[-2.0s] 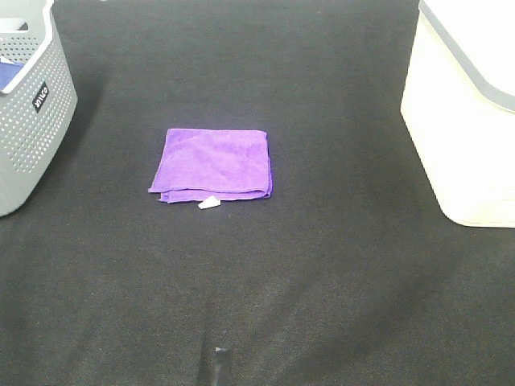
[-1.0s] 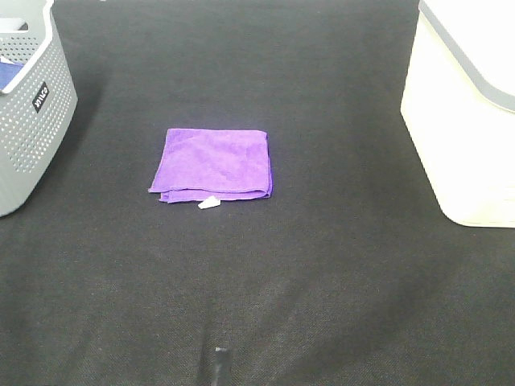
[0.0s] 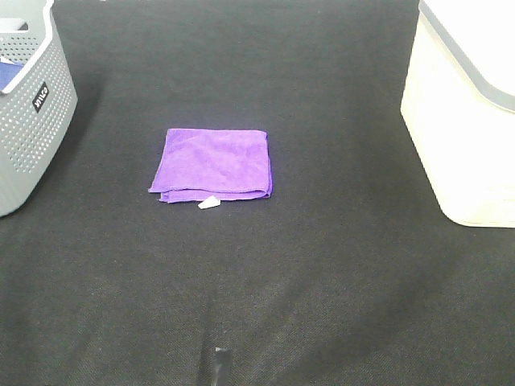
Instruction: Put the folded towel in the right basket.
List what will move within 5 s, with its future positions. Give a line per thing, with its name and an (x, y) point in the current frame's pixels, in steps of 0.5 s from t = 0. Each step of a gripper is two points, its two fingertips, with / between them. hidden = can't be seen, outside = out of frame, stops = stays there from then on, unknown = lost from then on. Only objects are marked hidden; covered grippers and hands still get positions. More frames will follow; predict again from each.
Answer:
black robot gripper: outside outside outside outside outside outside (295, 51)/(360, 82) (241, 99)/(292, 129) (256, 145)/(305, 165) (248, 149)/(294, 169) (207, 149)/(253, 163)

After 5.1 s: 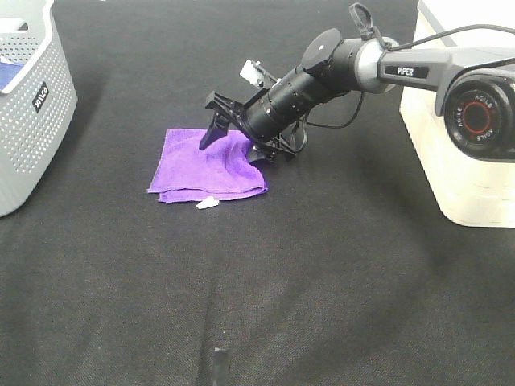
purple folded towel: (208, 166) (212, 156) (227, 133) (331, 90) (449, 43) (502, 50) hidden hidden hidden hidden hidden
black robot gripper: (201, 149)/(248, 162) (220, 146)/(230, 147) (225, 112)/(229, 113) outside outside outside (505, 23)/(513, 34) outside outside outside outside

